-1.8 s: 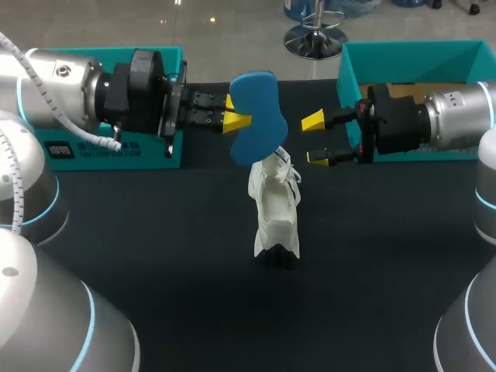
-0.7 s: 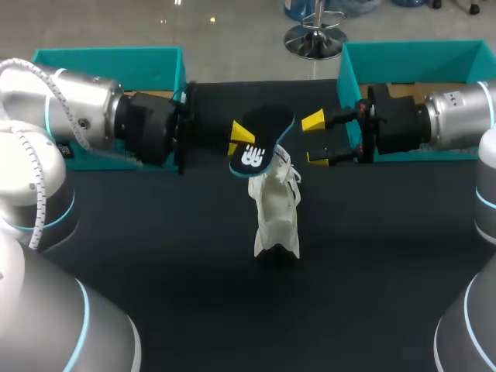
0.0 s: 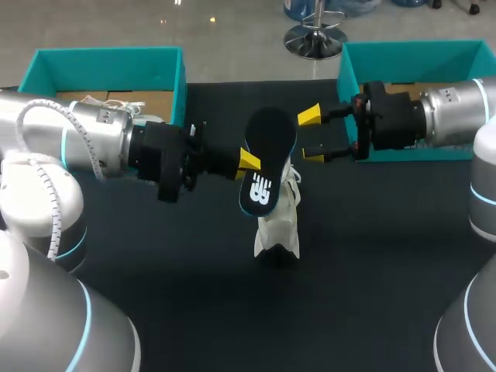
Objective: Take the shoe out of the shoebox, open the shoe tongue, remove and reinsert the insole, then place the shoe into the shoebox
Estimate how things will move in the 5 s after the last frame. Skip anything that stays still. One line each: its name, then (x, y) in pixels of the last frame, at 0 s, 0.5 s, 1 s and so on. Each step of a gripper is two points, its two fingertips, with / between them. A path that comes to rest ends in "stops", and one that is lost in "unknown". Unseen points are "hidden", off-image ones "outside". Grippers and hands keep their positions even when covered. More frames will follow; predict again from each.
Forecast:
black and blue insole: (268, 160) (282, 158) (286, 155) (292, 157) (297, 163) (295, 169) (293, 173) (292, 172) stops
robot's left gripper: (259, 166)/(258, 168) (275, 164)/(275, 166) (282, 162)/(282, 163) (283, 155)/(277, 169) (283, 126)/(260, 161) (288, 116)/(252, 145) (290, 112)/(245, 130) (293, 114)/(244, 126) (294, 117)/(245, 124) (306, 117)/(256, 117) (318, 116)/(268, 115)
robot's right gripper: (298, 122)/(302, 151) (290, 122)/(294, 145) (290, 135)/(291, 138) (295, 140)/(295, 142) (300, 146)/(300, 148) (296, 153)/(296, 155) (294, 155)/(295, 157) stops

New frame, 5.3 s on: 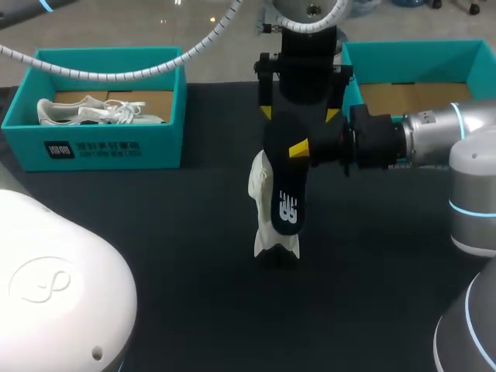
black and blue insole: (288, 172) (288, 171) (293, 171) (296, 171) (297, 169) (299, 167) (298, 159) (297, 152) (297, 148) (297, 144) (295, 141)
robot's left gripper: (322, 116)/(272, 115) (325, 114)/(275, 115) (311, 112)/(262, 121) (296, 107)/(250, 123) (284, 107)/(246, 129) (278, 108)/(245, 134) (272, 107)/(247, 140) (268, 112)/(247, 144) (266, 106)/(249, 141) (271, 113)/(256, 148) (270, 109)/(266, 146)
robot's right gripper: (289, 155)/(289, 156) (290, 154)/(290, 156) (295, 154)/(295, 156) (297, 154)/(298, 156) (299, 153)/(299, 154) (302, 148)/(302, 150) (302, 141)/(303, 143) (300, 133)/(300, 135) (304, 127)/(304, 129) (305, 124)/(306, 126) (297, 122)/(297, 124)

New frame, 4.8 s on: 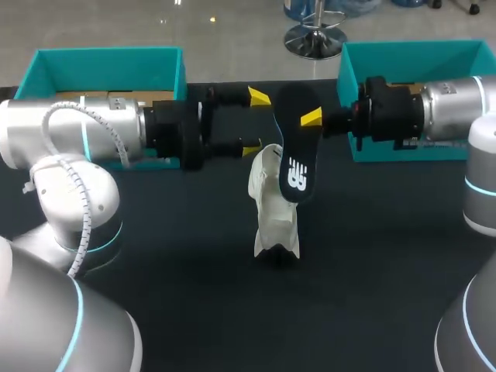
black and blue insole: (298, 141) (292, 142) (286, 142) (286, 142) (289, 143) (290, 145) (289, 147) (287, 149) (285, 150) (284, 151) (280, 152)
robot's left gripper: (267, 103)/(260, 141) (275, 112)/(274, 147) (282, 124)/(282, 139) (283, 124)/(283, 136) (283, 132)/(283, 134) (283, 132)/(283, 135) (280, 134)/(280, 136) (281, 135)/(281, 138) (279, 137)/(279, 139) (276, 136)/(276, 138) (279, 144)/(278, 147)
robot's right gripper: (301, 123)/(301, 125) (291, 123)/(292, 124) (286, 124)/(287, 126) (289, 124)/(289, 126) (290, 124)/(290, 125) (296, 117)/(299, 138) (314, 118)/(320, 153) (324, 128)/(332, 161) (366, 142)/(376, 176) (394, 149)/(409, 183) (392, 146)/(408, 181)

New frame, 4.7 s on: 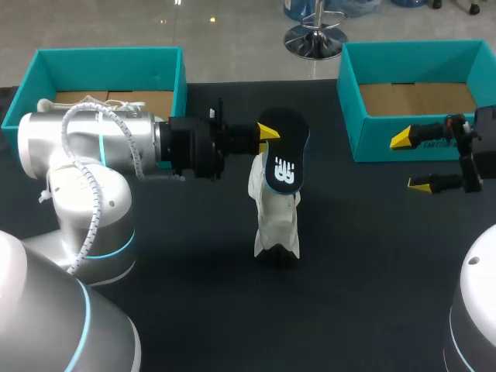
black and blue insole: (284, 150) (277, 154) (269, 157) (267, 169) (267, 182) (267, 195) (269, 202) (272, 206) (275, 202) (278, 202) (281, 203)
robot's left gripper: (277, 137)/(277, 140) (271, 145)/(271, 148) (259, 149)/(258, 151) (261, 151)/(260, 154) (263, 192)/(263, 195) (265, 192)/(264, 195) (266, 200)/(265, 203) (269, 203)/(268, 206) (268, 203)/(267, 205) (275, 197)/(274, 199) (278, 197)/(277, 199)

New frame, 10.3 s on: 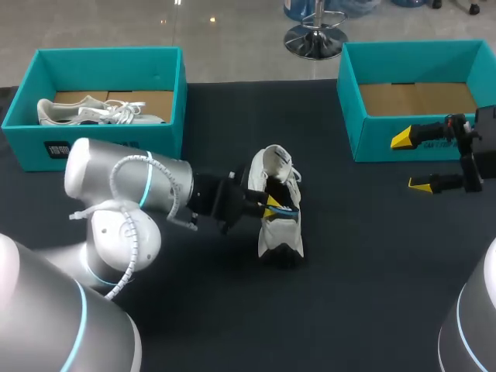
robot's left gripper: (277, 208)/(277, 210) (284, 195)/(281, 206) (276, 197)/(272, 211) (278, 205)/(278, 206) (280, 197)/(276, 211) (275, 204)/(274, 210) (279, 209)/(278, 212) (277, 192)/(273, 206) (271, 202)/(270, 203) (272, 199)/(271, 200) (274, 199)/(274, 200)

